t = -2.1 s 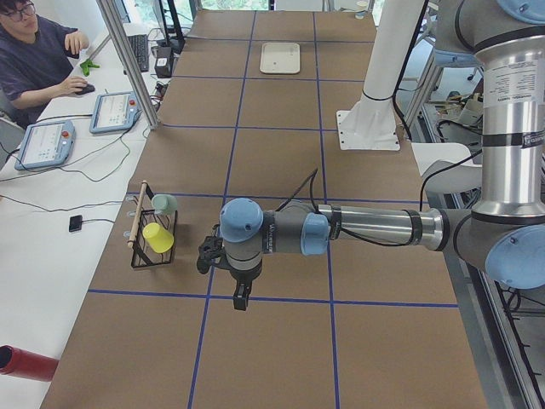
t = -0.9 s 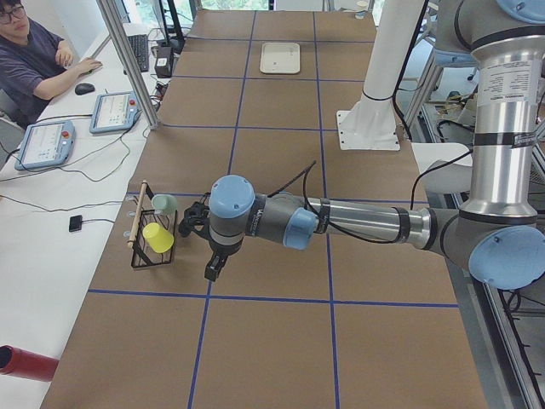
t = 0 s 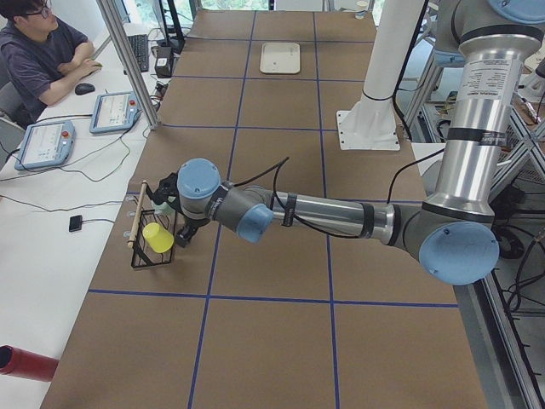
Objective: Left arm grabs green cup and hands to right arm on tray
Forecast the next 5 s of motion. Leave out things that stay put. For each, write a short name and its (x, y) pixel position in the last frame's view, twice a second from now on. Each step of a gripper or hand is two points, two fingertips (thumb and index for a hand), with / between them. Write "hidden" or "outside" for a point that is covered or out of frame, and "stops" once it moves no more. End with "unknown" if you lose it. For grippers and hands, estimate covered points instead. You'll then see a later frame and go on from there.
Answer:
pale green cup: (164, 204) (164, 204) (164, 204) (164, 204) (164, 204) (165, 203) (166, 203) (167, 205) (164, 202) (160, 193) (163, 182)
robot's left gripper: (188, 241)/(206, 216) (169, 212)/(184, 188) (150, 196)/(164, 175) (151, 201)/(164, 180) (154, 207)/(167, 187) (150, 209)/(163, 190) (155, 209)/(168, 191) (159, 211)/(171, 195) (156, 209)/(166, 196) (151, 197)/(161, 183) (146, 189)/(157, 174)

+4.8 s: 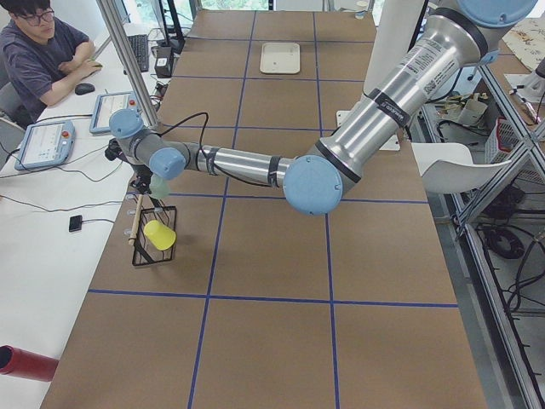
pale green cup: (158, 187) (167, 177) (175, 166) hidden hidden hidden hidden (249, 84) (266, 67) (272, 56) (276, 51)
robot's left gripper: (149, 192)/(160, 177) (149, 184)/(160, 169) (166, 173)/(175, 156) (181, 156)/(186, 139) (196, 139)/(203, 123) (214, 115)/(225, 102) (232, 102)/(244, 91) (247, 88)/(260, 78) (264, 69)/(277, 60) (268, 60)/(280, 50) (273, 59)/(285, 49)
robot's right gripper: (270, 12)/(270, 6) (270, 12)/(270, 6) (270, 12)/(269, 6) (267, 12)/(266, 7) (261, 13)/(260, 10) (255, 16)/(255, 16) (245, 19)/(248, 21) (243, 19)/(250, 22) (243, 11)/(253, 16) (249, 9)/(261, 14) (257, 10)/(267, 16)

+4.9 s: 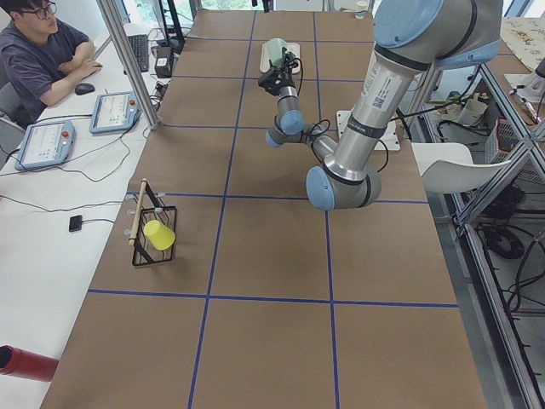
pale green cup: (276, 51) (279, 51) (281, 51) (283, 49) (282, 45) (281, 43) (279, 43) (278, 43) (279, 42) (284, 39) (287, 36)
robot's left gripper: (272, 59)/(284, 49) (277, 58)/(288, 47) (278, 57)/(289, 46) (278, 59)/(289, 47) (276, 54)/(287, 42) (274, 53)/(284, 40) (270, 53)/(280, 40) (271, 55)/(280, 40) (276, 53)/(285, 38) (282, 50)/(289, 35) (287, 48)/(294, 33)
robot's right gripper: (256, 9)/(267, 15) (263, 15)/(272, 21) (262, 17)/(266, 28) (258, 15)/(262, 29) (261, 16)/(265, 32) (266, 10)/(271, 28) (273, 10)/(279, 30) (279, 12)/(285, 33) stops

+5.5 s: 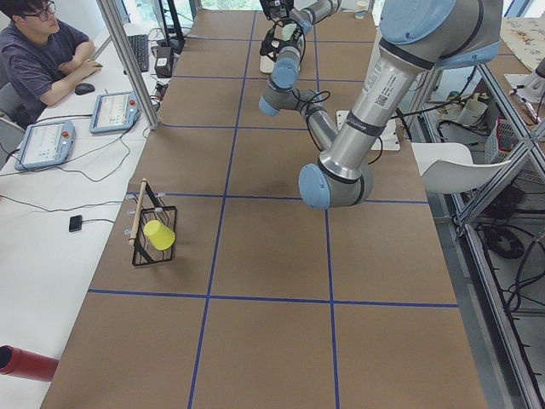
robot's left gripper: (290, 46)/(297, 30) (292, 45)/(300, 29) (292, 45)/(300, 29) (294, 46)/(302, 30) (296, 45)/(303, 30) (297, 45)/(304, 29) (298, 45)/(305, 30) (298, 45)/(305, 30) (298, 45)/(305, 30) (298, 43)/(305, 25) (297, 44)/(305, 22)
robot's right gripper: (277, 13)/(284, 35) (279, 13)/(286, 34) (287, 15)/(293, 34) (283, 18)/(290, 36) (282, 25)/(289, 41) (285, 25)/(291, 38) (291, 28)/(294, 35) (294, 28)/(297, 35) (296, 31)/(297, 34) (295, 30)/(296, 32) (292, 27)/(292, 28)

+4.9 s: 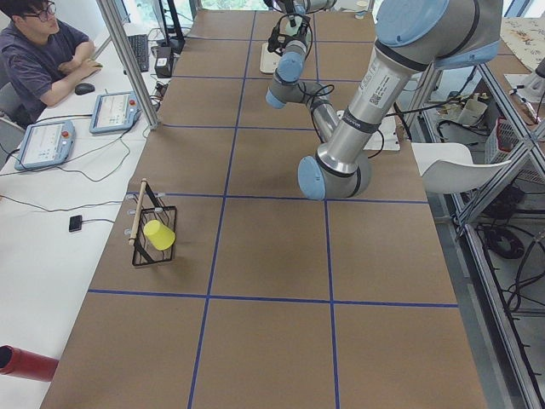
pale green cup: (293, 29) (283, 25) (262, 24) (245, 24) (250, 30) (256, 34) (266, 32) (275, 34) (280, 38) (282, 44) (283, 50)
hand (person's right) on the left: (90, 60)/(102, 65) (90, 60)/(102, 65) (90, 60)/(102, 65) (90, 60)/(102, 65) (91, 60)/(102, 65) (90, 58)/(100, 62) (86, 54)/(94, 57) (38, 26)/(36, 22) (33, 28)/(31, 24) (56, 51)/(59, 50) (78, 74)/(87, 77)
hand (person's left) on the right: (60, 67)/(64, 72) (60, 67)/(64, 72) (60, 67)/(64, 72) (55, 65)/(59, 70) (32, 53)/(29, 59) (16, 41)/(9, 48) (9, 31)/(3, 36) (55, 48)/(57, 53) (70, 45)/(73, 48) (66, 29)/(65, 28) (61, 13)/(57, 8)
robot's left gripper: (297, 44)/(305, 22) (294, 47)/(302, 24) (276, 59)/(283, 36) (259, 81)/(267, 60) (252, 106)/(263, 88) (254, 133)/(267, 119) (253, 180)/(268, 165) (242, 238)/(259, 219) (237, 272)/(255, 249) stops
robot's right gripper: (293, 28)/(293, 29) (277, 18)/(278, 19) (248, 13)/(249, 13) (235, 26)/(235, 26) (239, 36)/(239, 36) (253, 37)/(253, 36) (266, 37)/(266, 37) (275, 38)/(275, 37) (280, 38)/(280, 38) (281, 44)/(281, 44) (281, 53)/(281, 52)

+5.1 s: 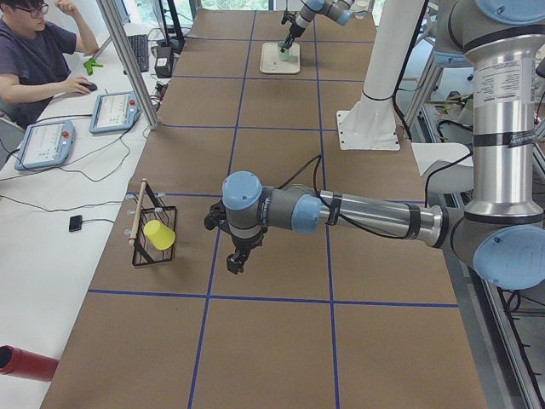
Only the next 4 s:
black computer mouse: (87, 87) (111, 84) (129, 82) stops
hand (person's right) on the left: (83, 78)/(93, 83) (93, 64)/(102, 69) (99, 54)/(109, 60) (98, 59)/(108, 64) stops
hand (person's left) on the right: (60, 9)/(55, 3) (59, 10)/(55, 5) (58, 12)/(54, 7) (57, 21)/(53, 12) (62, 25)/(60, 14) (68, 28)/(69, 17) (73, 24)/(75, 13) (76, 18)/(75, 9) (81, 30)/(78, 22)
robot's left gripper: (240, 270)/(258, 246) (240, 270)/(258, 246) (243, 282)/(259, 256) (243, 312)/(256, 282) (241, 312)/(250, 280) (242, 304)/(250, 272) stops
robot's right gripper: (281, 55)/(281, 53) (281, 50)/(281, 44) (276, 35)/(276, 27) (269, 16)/(268, 7) (277, 14)/(275, 6) (280, 16)/(278, 8) stops

